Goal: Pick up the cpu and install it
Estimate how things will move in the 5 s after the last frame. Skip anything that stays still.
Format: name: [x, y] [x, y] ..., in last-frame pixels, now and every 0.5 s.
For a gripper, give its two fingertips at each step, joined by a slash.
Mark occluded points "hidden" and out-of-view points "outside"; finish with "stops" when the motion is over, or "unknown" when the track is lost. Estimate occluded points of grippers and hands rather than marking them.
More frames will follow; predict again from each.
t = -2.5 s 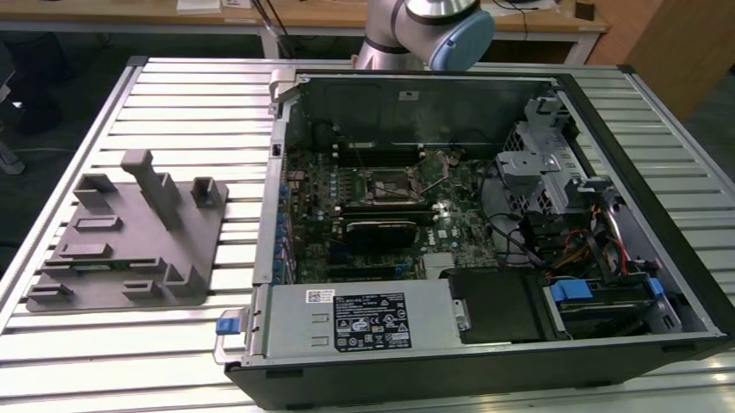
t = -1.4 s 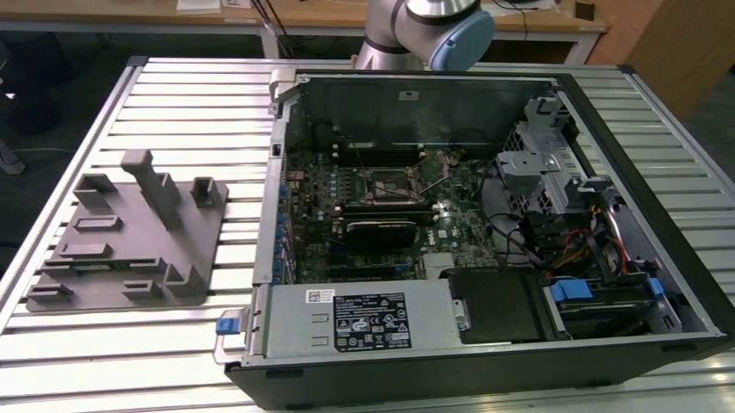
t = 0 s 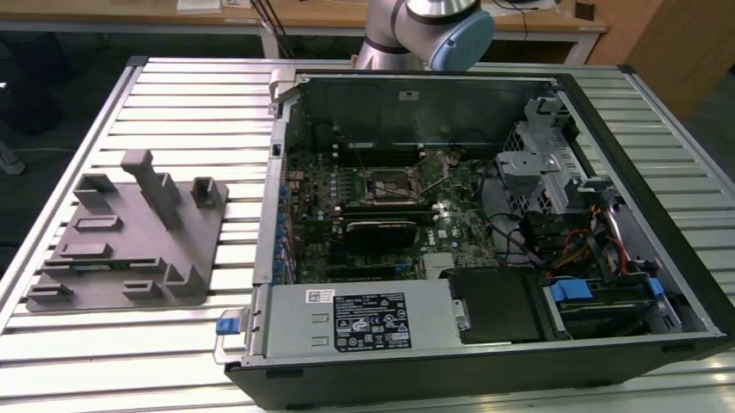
silver square CPU: hidden hidden hidden [0, 101] [6, 99] [14, 99] [24, 100] [36, 100] [48, 99] [59, 99] [71, 99]
gripper: outside [4, 101]/outside [13, 100]/outside [23, 100]/outside [34, 100]/outside [46, 100]/outside [58, 100]/[11, 102] [69, 99]/[22, 102] [79, 99]/[32, 101] [91, 99]/[44, 101] [104, 99]/[57, 101]

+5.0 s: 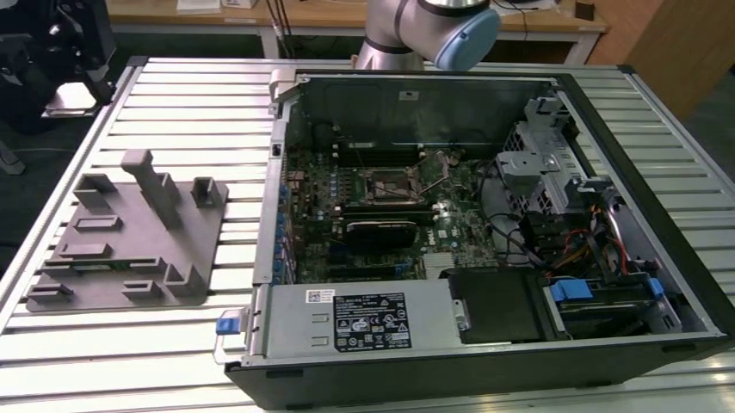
silver square CPU: [71, 99] [83, 99] [96, 99] [108, 99] [119, 99] [131, 99] [141, 99] [151, 99] [162, 99] [171, 99] [182, 99]
gripper: [104, 99]/[57, 101] [115, 99]/[68, 101] [126, 99]/[80, 101] [138, 99]/[92, 101] [149, 99]/[103, 101] [159, 99]/[113, 101] [168, 99]/[123, 101] [179, 99]/[133, 101] [189, 99]/[144, 101] [199, 99]/[153, 101] [208, 99]/[162, 101]

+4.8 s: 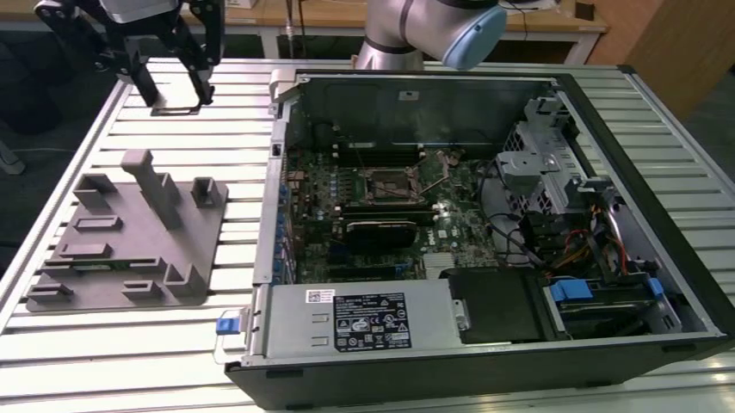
silver square CPU: [177, 99] [189, 99] [201, 99] [212, 99] [226, 99] [239, 100] [252, 101] [265, 103] [276, 104] [286, 106] [296, 106]
gripper: [204, 99]/[158, 101] [214, 99]/[168, 101] [225, 99]/[180, 101] [238, 99]/[193, 101] [252, 100]/[207, 102] [265, 101]/[221, 103] [277, 103]/[233, 105] [289, 104]/[245, 106] [300, 105]/[257, 107] [309, 107]/[266, 109] [318, 108]/[275, 110]

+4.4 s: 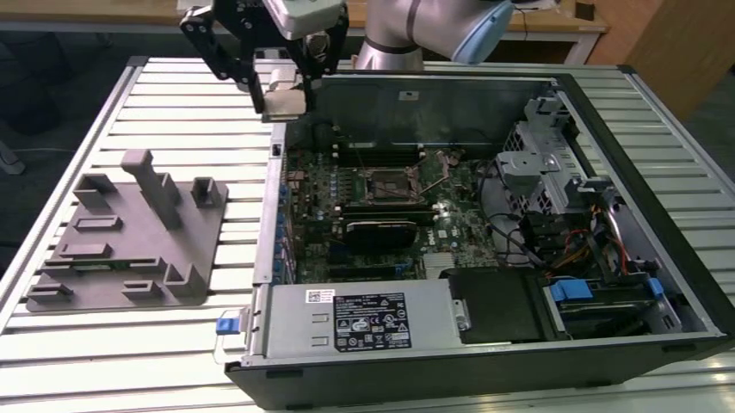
silver square CPU: [284, 106] [294, 106] [304, 107] [313, 109] [322, 111] [330, 114] [337, 116] [342, 117] [346, 118] [350, 118] [353, 119]
gripper: [307, 106]/[264, 108] [316, 107]/[273, 109] [325, 108]/[282, 110] [334, 110]/[292, 112] [343, 113]/[302, 115] [351, 116]/[310, 118] [358, 118]/[319, 120] [363, 119]/[324, 120] [366, 119]/[328, 121] [369, 119]/[332, 121] [371, 120]/[335, 122]

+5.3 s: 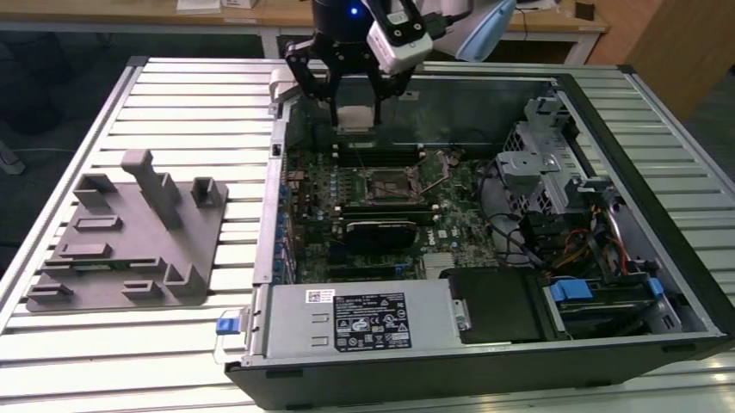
silver square CPU: [355, 119] [358, 120] [362, 123] [365, 126] [369, 129] [374, 132] [377, 135] [379, 138] [382, 141] [385, 145] [389, 146]
gripper: [373, 120]/[337, 122] [375, 121]/[340, 123] [378, 123]/[343, 125] [382, 128]/[348, 129] [386, 131]/[353, 133] [390, 134]/[357, 136] [392, 137]/[360, 138] [394, 140]/[362, 141] [397, 142]/[366, 143] [399, 146]/[368, 147] [403, 148]/[372, 148]

